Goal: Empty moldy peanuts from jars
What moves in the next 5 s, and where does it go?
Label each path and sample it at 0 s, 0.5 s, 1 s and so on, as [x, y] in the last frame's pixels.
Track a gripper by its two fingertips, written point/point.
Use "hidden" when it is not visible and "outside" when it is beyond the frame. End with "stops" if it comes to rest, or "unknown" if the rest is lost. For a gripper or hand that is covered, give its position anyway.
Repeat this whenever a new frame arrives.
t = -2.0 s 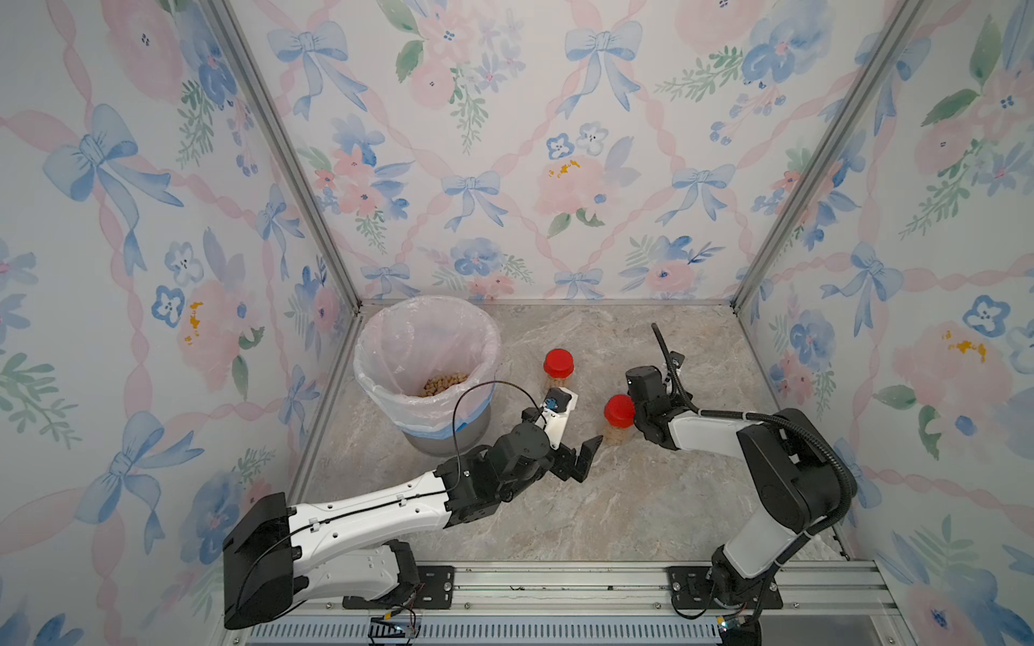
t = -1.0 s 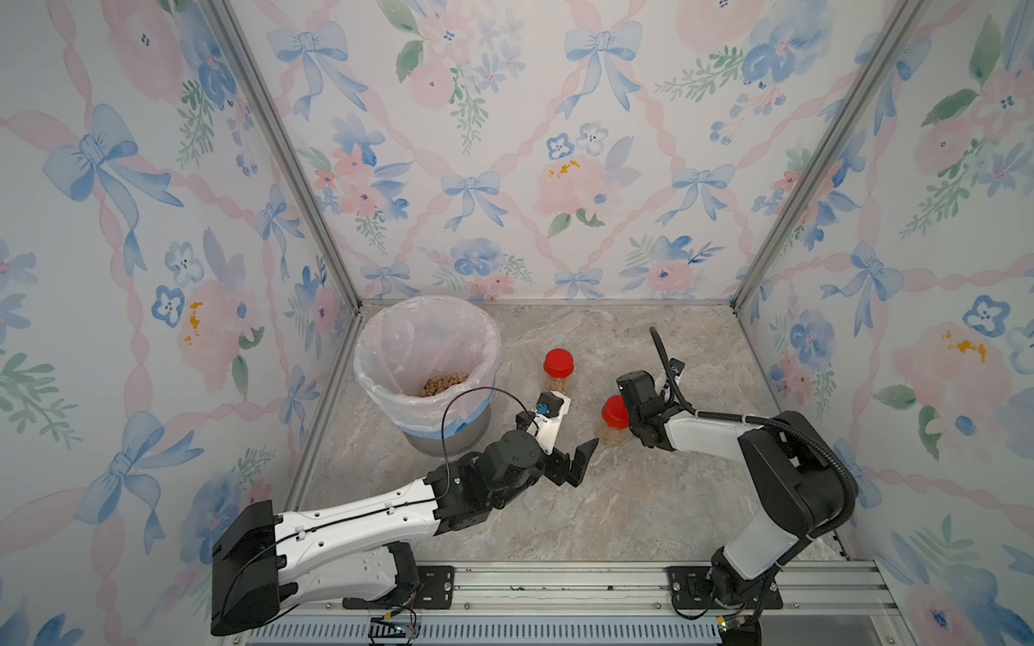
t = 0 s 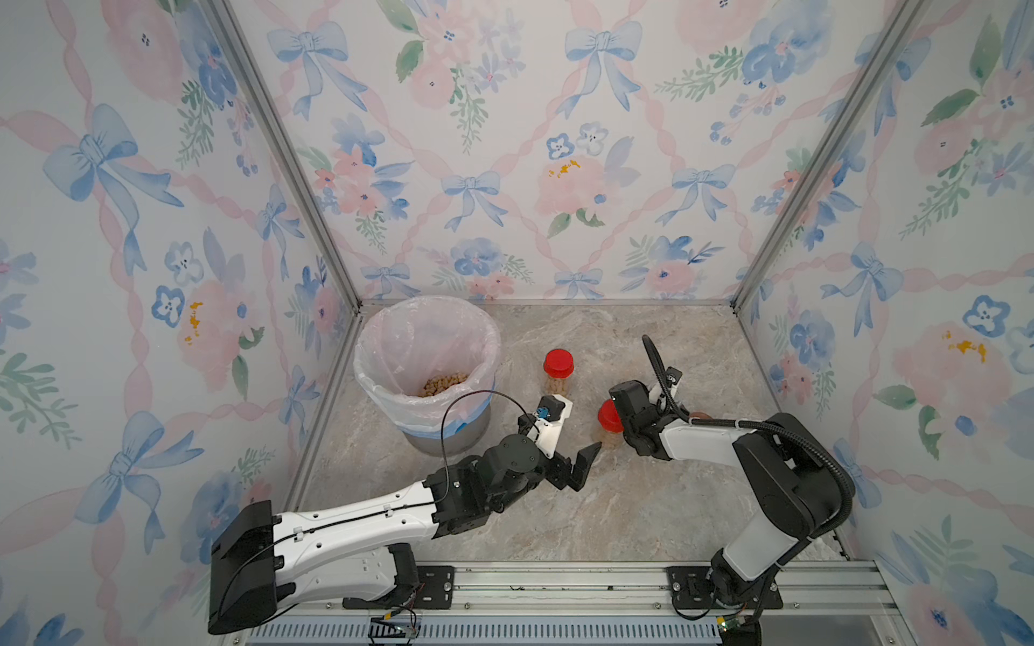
robot's left gripper: [558, 417]/[599, 444] [557, 417]/[598, 445] [557, 416]/[598, 444] [555, 415]/[596, 443] [557, 418]/[598, 446] [554, 415]/[596, 443] [551, 414]/[594, 440] [553, 410]/[596, 436] [544, 399]/[587, 422] stops
robot's right gripper: [647, 390]/[679, 407] [644, 401]/[681, 418] [640, 404]/[677, 420] [632, 401]/[669, 415] [616, 381]/[651, 392] [602, 367]/[635, 377] [602, 366]/[637, 375] [611, 377]/[649, 385] [605, 387]/[646, 390] [591, 418]/[632, 415] [584, 421]/[625, 418]

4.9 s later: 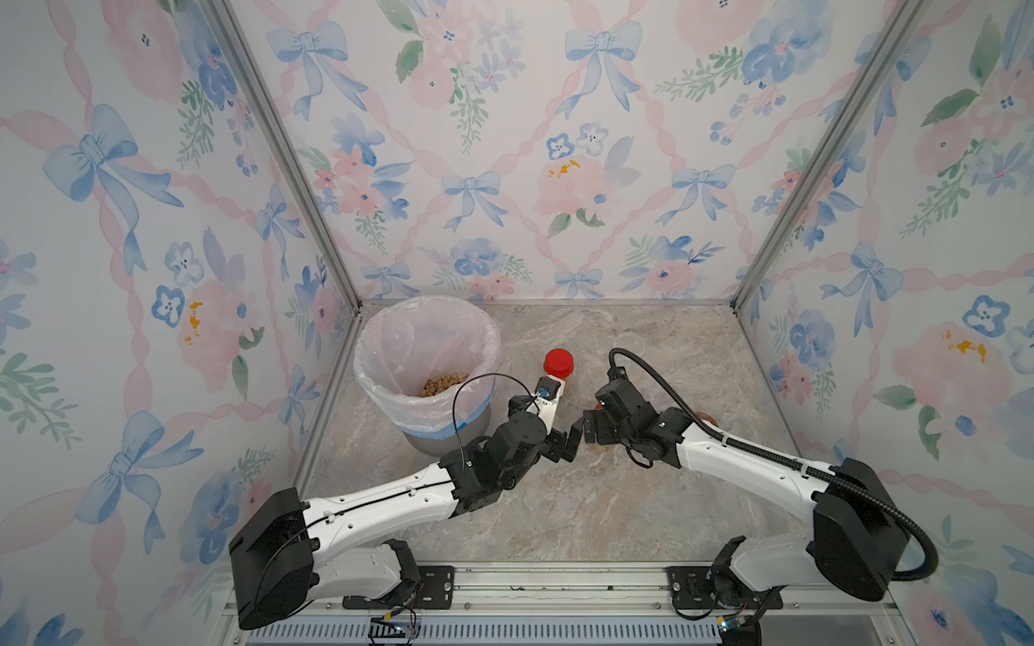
clear jar of peanuts: [604, 431] [603, 430] [603, 426] [605, 418] [606, 404] stops
red jar lid: [607, 417] hidden hidden [609, 401] [611, 388] stops
robot's left gripper: [541, 397]/[583, 418] [540, 397]/[583, 418] [538, 395]/[581, 416] [532, 399]/[573, 422] [556, 401]/[592, 433] [571, 394]/[605, 429] [580, 386]/[614, 421] [582, 385]/[612, 416] [587, 388]/[610, 414] stops
robot's right gripper: [586, 421]/[627, 417] [584, 423]/[620, 420] [588, 425]/[618, 422] [590, 422]/[620, 420] [592, 392]/[623, 392] [588, 393]/[617, 392] stops

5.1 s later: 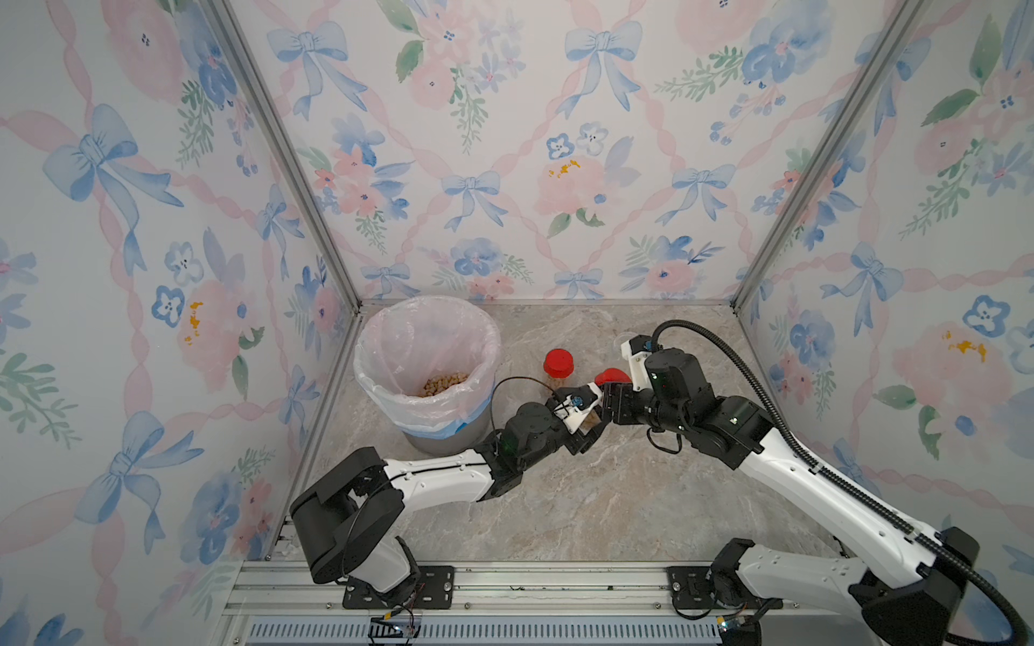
clear jar of peanuts: [598, 405] [596, 404] [591, 402] [585, 402] [579, 402] stops
red jar lid: [612, 383] [611, 381] [606, 380] [600, 380] stops
robot's left gripper: [588, 391]/[611, 418] [587, 390]/[609, 417] [583, 387]/[606, 414] [575, 390]/[599, 417] [567, 390]/[590, 416] stops
robot's right gripper: [587, 395]/[615, 396] [585, 391]/[623, 393] [581, 389]/[619, 391] [588, 394]/[623, 392] [618, 375]/[648, 383] [618, 377]/[642, 395] [597, 372]/[626, 388] [594, 374]/[624, 388] [586, 380]/[618, 393] [589, 384]/[615, 392] [587, 391]/[609, 387]

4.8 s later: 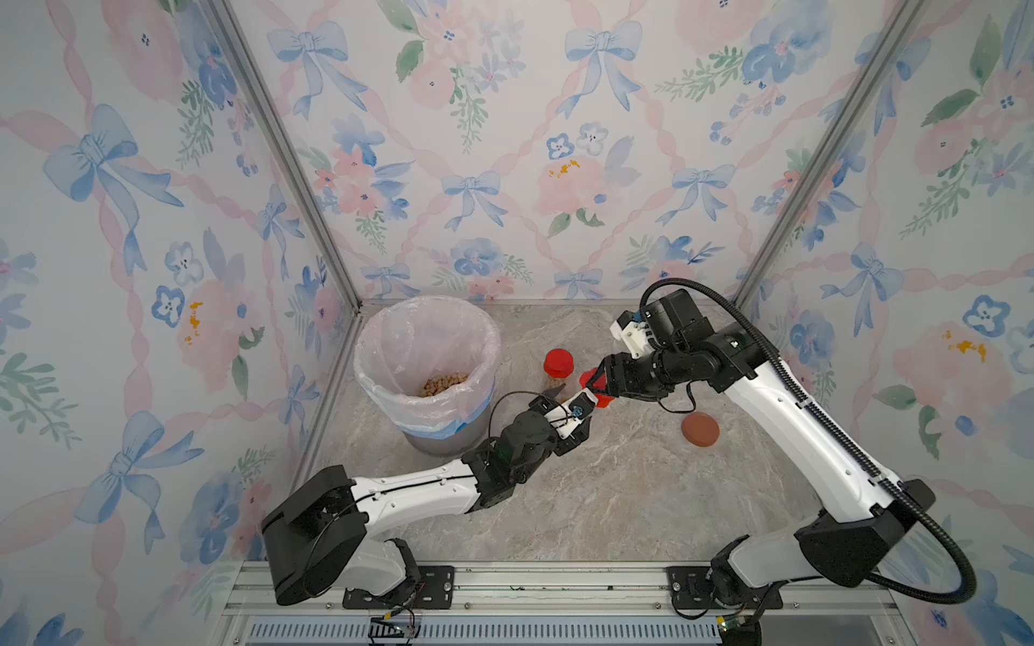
robot's right gripper: [588, 388]/[613, 391] [585, 396]/[602, 380] [582, 407]/[600, 383] [602, 406]/[622, 381] [609, 369]/[635, 387] [580, 359]/[610, 378] [567, 371]/[598, 385] [572, 384]/[597, 383] [579, 404]/[596, 387] [580, 409]/[597, 388] [586, 397]/[608, 372]

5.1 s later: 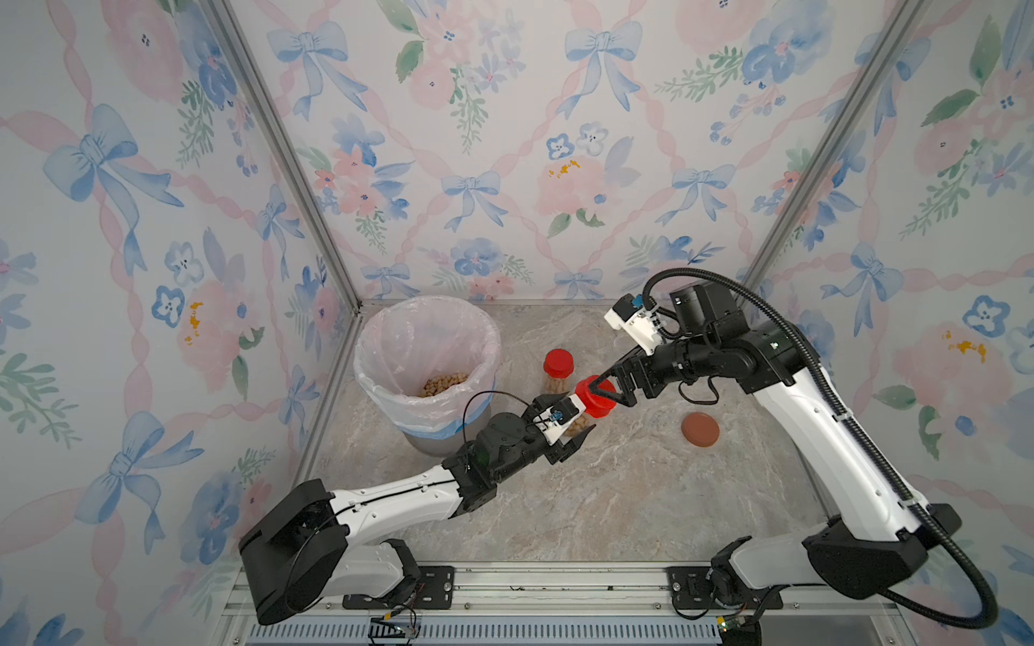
robot's left gripper: [571, 395]/[592, 425] [557, 380]/[581, 406] [557, 381]/[580, 407] [556, 381]/[579, 407] [557, 383]/[580, 409] [558, 390]/[580, 417] [560, 396]/[581, 424] [563, 392]/[585, 421] stops
robot's right gripper: [592, 387]/[617, 366] [609, 366]/[636, 386] [581, 366]/[611, 387] [570, 372]/[599, 387] [570, 383]/[596, 387] [569, 395]/[588, 381] [574, 404]/[588, 385] [584, 406]/[601, 379] [603, 365]/[631, 368] [588, 372]/[619, 383] [572, 379]/[606, 388]

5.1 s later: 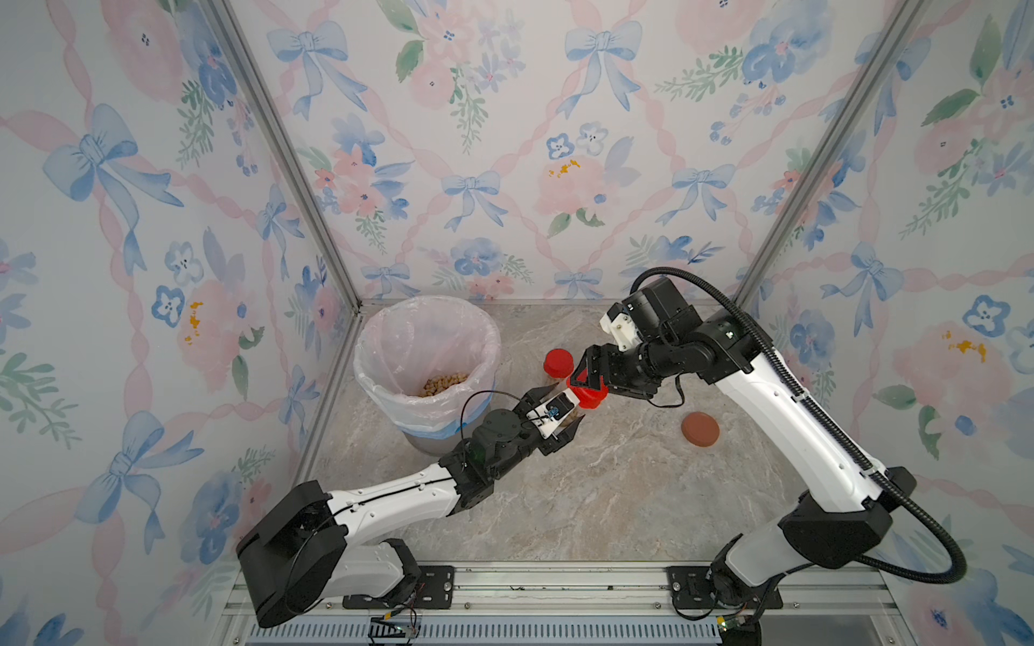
red jar lid: [588, 388] [588, 388] [589, 386] [592, 383] [602, 378] [630, 375] [666, 392] [670, 395] [681, 393] stops
robot's right gripper: [572, 381]/[606, 388] [574, 385]/[605, 389] [581, 385]/[607, 386] [586, 384]/[609, 383] [592, 381]/[614, 378] [619, 373]/[642, 374] [661, 389]/[684, 399] [661, 389]/[685, 399] [672, 390]/[696, 399] [671, 390]/[701, 401] [673, 381]/[708, 395]

